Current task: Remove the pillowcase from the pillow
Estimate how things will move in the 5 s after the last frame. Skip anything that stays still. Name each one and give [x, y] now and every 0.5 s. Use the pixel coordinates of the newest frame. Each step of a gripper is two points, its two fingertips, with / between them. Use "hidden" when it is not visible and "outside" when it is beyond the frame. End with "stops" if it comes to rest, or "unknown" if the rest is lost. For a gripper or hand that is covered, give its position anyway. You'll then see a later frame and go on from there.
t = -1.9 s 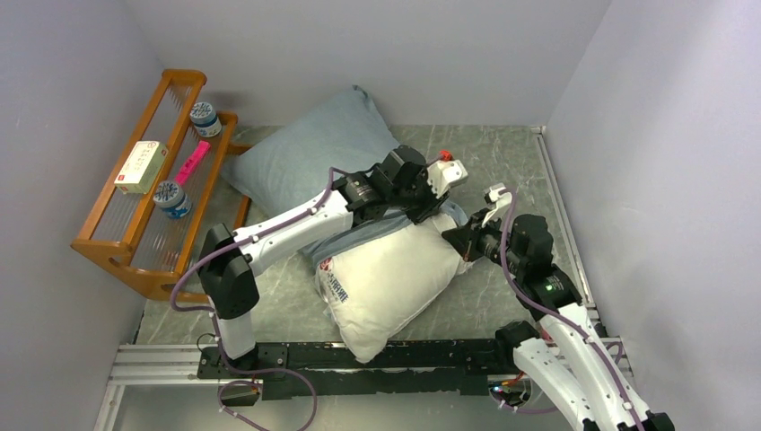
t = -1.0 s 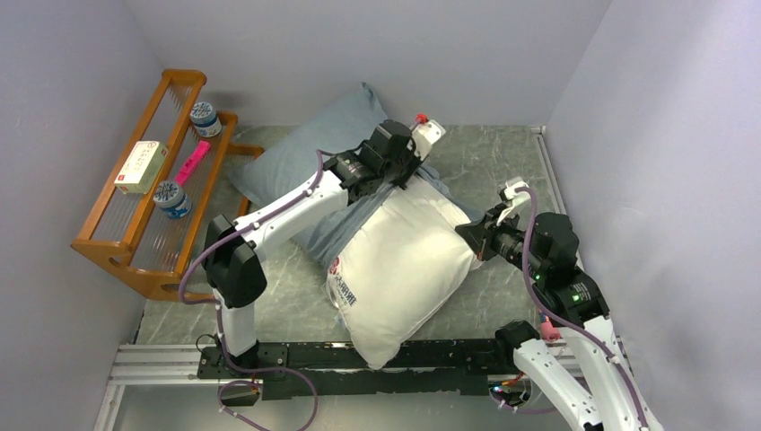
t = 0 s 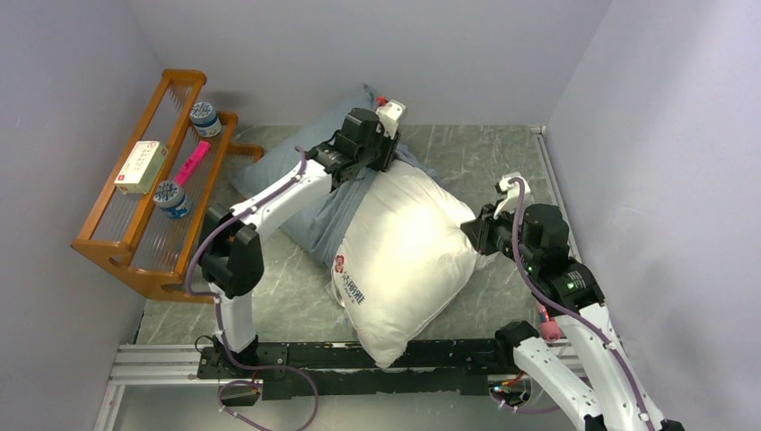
white pillow: [372, 229] [372, 229] [373, 229] [382, 225] [388, 223] [388, 223] [389, 223] [390, 223] [395, 219] [406, 208] [415, 196]
blue-grey pillowcase: [335, 170] [338, 170] [340, 170] [342, 172] [342, 173] [342, 173] [344, 173] [346, 172] [348, 171] [355, 171] [364, 172]
robot's left gripper: [385, 152]/[393, 156] [352, 140]/[377, 150] [318, 175]/[347, 189] [302, 187]/[333, 201] [297, 185]/[328, 199] [294, 185]/[325, 198] [284, 184]/[317, 194] [273, 183]/[308, 190] [273, 183]/[308, 190] [290, 186]/[322, 198] [321, 196]/[344, 213]
robot's right gripper: [463, 224]/[467, 223] [451, 223]/[478, 214] [438, 221]/[469, 209] [434, 199]/[467, 191] [436, 208]/[468, 199] [396, 224]/[423, 203] [348, 273]/[368, 235] [344, 310]/[353, 270] [364, 298]/[371, 263] [396, 259]/[415, 230] [415, 233]/[436, 217]

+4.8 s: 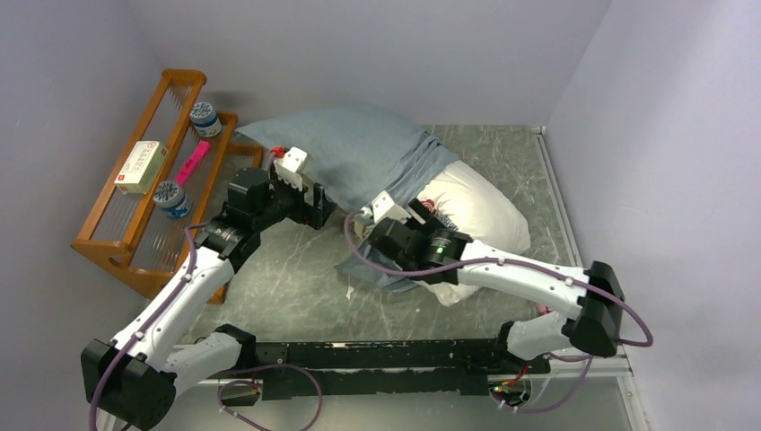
white pillow: [414, 196] [417, 195] [419, 196] [420, 196] [426, 198] [436, 205] [441, 213] [424, 216] [403, 223] [400, 234] [398, 240]
blue-grey pillowcase: [363, 171] [367, 174] [368, 174] [369, 175] [372, 175] [382, 169] [385, 162] [372, 161] [357, 161] [354, 164] [352, 166]
robot's left gripper: [309, 189]/[337, 205] [341, 211]/[360, 228] [371, 230]/[389, 248] [372, 229]/[391, 244] [382, 222]/[382, 222] [372, 202]/[372, 202] [352, 169]/[352, 169] [335, 175]/[335, 175] [303, 166]/[311, 168] [278, 142]/[312, 147] [291, 142]/[328, 153]
robot's right gripper: [409, 241]/[433, 220] [422, 227]/[430, 222] [430, 225]/[431, 225] [434, 225]/[435, 224] [446, 226]/[448, 225] [462, 226]/[463, 225] [463, 227]/[464, 226] [424, 235]/[425, 234] [381, 252]/[384, 248] [357, 242]/[372, 220] [400, 198]/[431, 181]

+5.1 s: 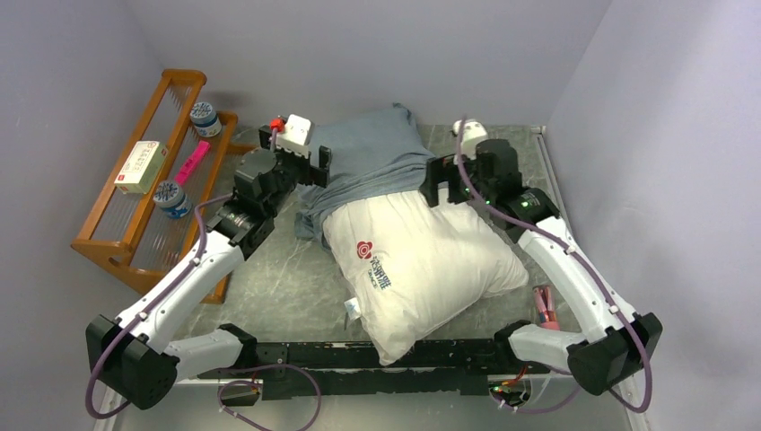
white pillow: [398, 240] [398, 240] [396, 243] [390, 248] [385, 251] [383, 254] [381, 256] [382, 256] [392, 248] [400, 242] [402, 242]
robot's left gripper: [296, 140]/[332, 154] [316, 144]/[350, 164] [328, 149]/[359, 171] [342, 157]/[369, 182] [355, 148]/[381, 175] [366, 148]/[387, 176] [376, 164]/[392, 190] [377, 167]/[377, 167] [358, 149]/[358, 149] [349, 138]/[349, 138] [354, 145]/[356, 146]
robot's right gripper: [420, 188]/[453, 178] [451, 192]/[477, 203] [436, 200]/[453, 211] [417, 207]/[421, 208] [406, 207]/[406, 207] [400, 209]/[400, 209] [393, 212]/[393, 212] [396, 212]/[396, 212] [409, 207]/[410, 206] [428, 205]/[429, 205] [433, 205]/[435, 204]

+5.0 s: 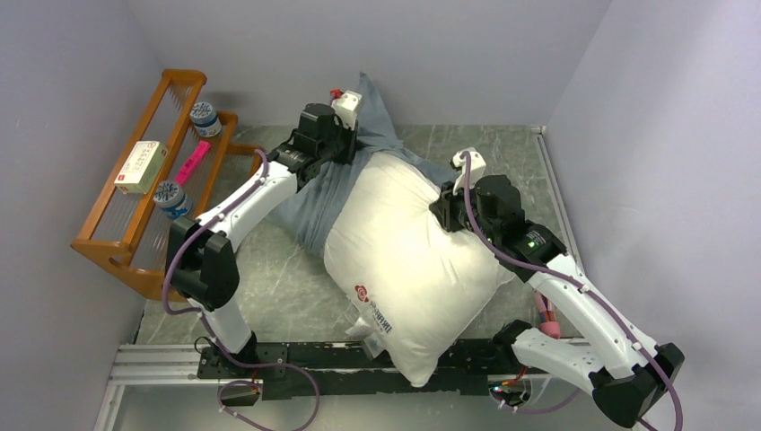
white pillow: [402, 242] [403, 240] [405, 239] [410, 237] [421, 236] stops
robot's left gripper: [353, 145]/[356, 146] [314, 139]/[336, 146] [293, 166]/[324, 178] [295, 191]/[324, 205] [299, 193]/[327, 209] [307, 196]/[334, 214] [324, 201]/[349, 216] [345, 183]/[373, 202] [338, 180]/[362, 196] [328, 173]/[340, 180] [320, 173]/[331, 178]
robot's right gripper: [432, 205]/[437, 203] [425, 209]/[452, 199] [409, 218]/[440, 200] [405, 204]/[439, 183] [373, 221]/[401, 194] [376, 223]/[397, 203] [392, 217]/[392, 217] [392, 220]/[392, 220] [393, 220]/[394, 220] [399, 220]/[400, 219] [402, 219]/[403, 218]

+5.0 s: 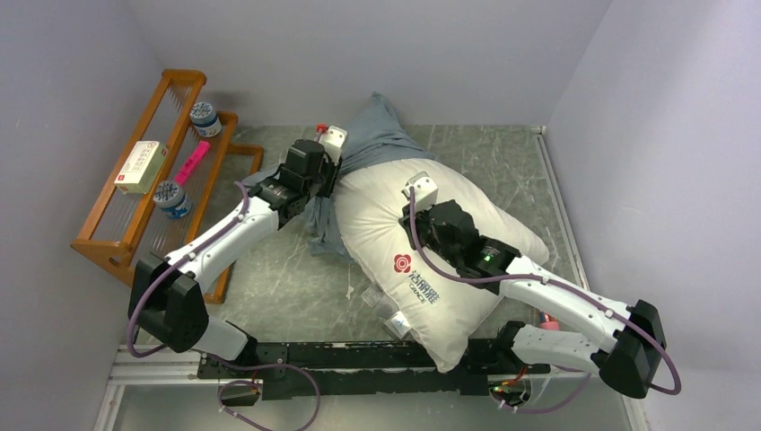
white pillow: [421, 242] [421, 240] [421, 239] [421, 239] [422, 238] [424, 236] [439, 223] [449, 215] stops
robot's left gripper: [321, 174]/[332, 179] [329, 181]/[339, 185] [330, 181]/[340, 186] [331, 181]/[341, 186] [331, 181]/[341, 186] [330, 179]/[345, 187] [310, 175]/[335, 187] [348, 191]/[367, 209] [357, 205]/[373, 218] [355, 212]/[355, 212] [341, 193]/[360, 206]
robot's right gripper: [402, 219]/[403, 219] [393, 231]/[406, 217] [354, 271]/[369, 233] [342, 277]/[350, 240] [358, 268]/[360, 238] [365, 243]/[365, 243] [388, 219]/[389, 218] [403, 205]/[403, 205] [400, 208]/[401, 208] [407, 207]/[408, 207] [411, 208]/[412, 207]

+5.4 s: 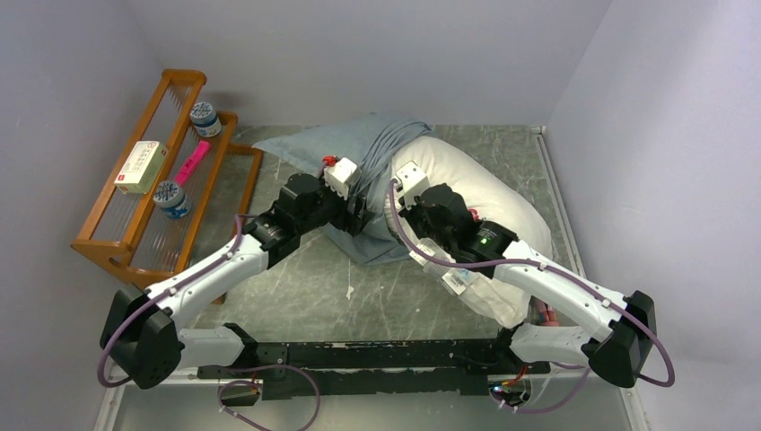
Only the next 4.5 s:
white pillow: [454, 215] [453, 216] [452, 217] [449, 217] [446, 218] [443, 220] [429, 227] [429, 230] [430, 230] [437, 219]
blue-grey pillowcase: [357, 175] [357, 176] [356, 180] [353, 186] [351, 188] [351, 188] [342, 186] [340, 185] [341, 185] [347, 171]
robot's left gripper: [352, 196]/[374, 214] [365, 205]/[368, 207] [342, 195]/[343, 195] [330, 188]/[331, 188] [322, 185]/[322, 185] [321, 184]/[322, 184] [310, 188]/[310, 188] [310, 188]/[311, 189] [311, 188]/[312, 188] [325, 167]/[325, 168]
robot's right gripper: [410, 208]/[411, 208] [410, 209]/[411, 209] [419, 206]/[419, 206] [427, 205]/[428, 204] [430, 206]/[431, 206] [425, 215]/[425, 214] [398, 227]/[418, 202] [351, 230]/[370, 195] [349, 220]/[367, 187] [380, 190]/[381, 190]

